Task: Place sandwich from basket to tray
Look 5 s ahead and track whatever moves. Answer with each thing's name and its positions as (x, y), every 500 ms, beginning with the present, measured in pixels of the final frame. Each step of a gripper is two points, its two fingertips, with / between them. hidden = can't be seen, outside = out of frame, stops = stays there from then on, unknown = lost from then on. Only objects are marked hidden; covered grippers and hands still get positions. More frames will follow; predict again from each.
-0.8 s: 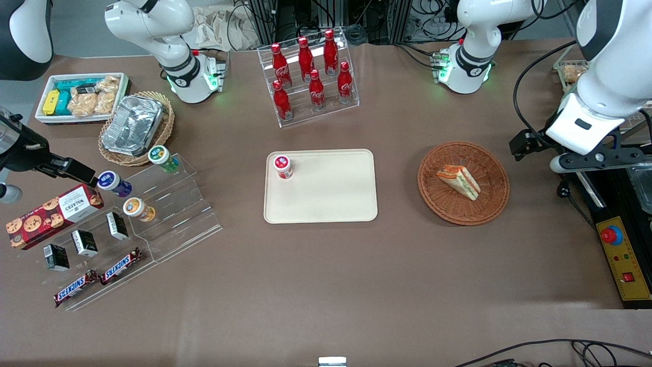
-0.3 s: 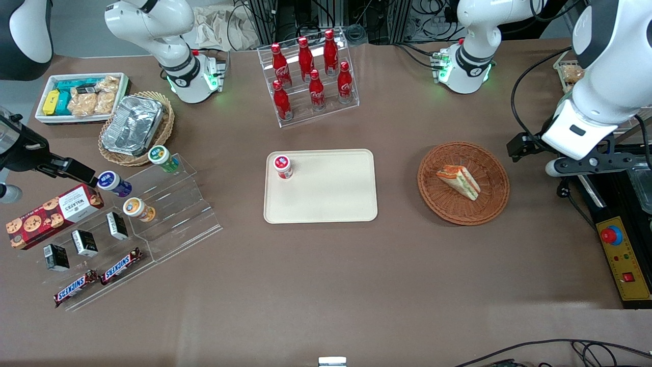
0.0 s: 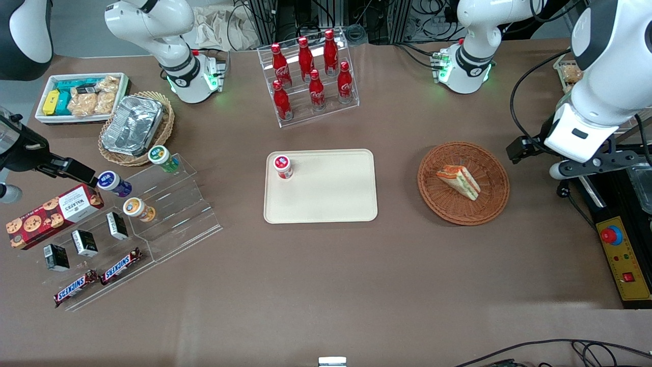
wrapped triangular sandwich: (461, 181) (461, 181) (461, 181) (461, 181) (461, 181) (461, 181) (461, 181) (463, 182) (482, 178) (485, 172) (481, 167)
gripper: (514, 161)/(554, 154) (511, 154)/(549, 144) (497, 166)/(529, 152) (477, 173)/(498, 153) (468, 183)/(483, 161) (458, 188)/(470, 166) (454, 187)/(466, 166) (459, 183)/(463, 176) (484, 176)/(487, 172) (507, 163)/(511, 159) (497, 160)/(501, 156)

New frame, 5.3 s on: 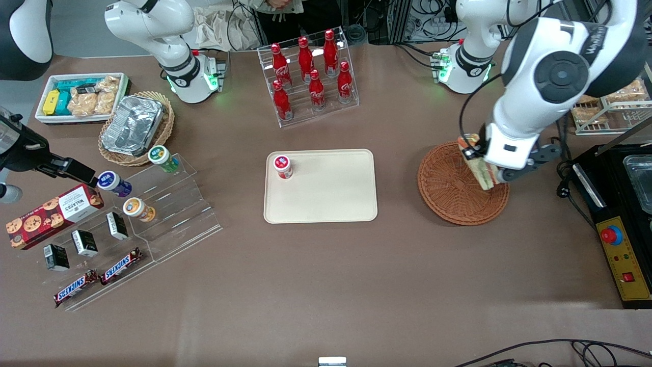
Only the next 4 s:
wrapped triangular sandwich: (478, 163) (434, 170) (389, 187) (372, 190) (364, 190) (360, 193) stops
gripper: (477, 155)/(482, 153) (431, 155)/(436, 153) (385, 175)/(390, 174) (365, 178)/(370, 178) (356, 180)/(361, 179) (355, 183)/(359, 183) (359, 194)/(379, 191) (406, 196)/(436, 187) (463, 186)/(497, 179)

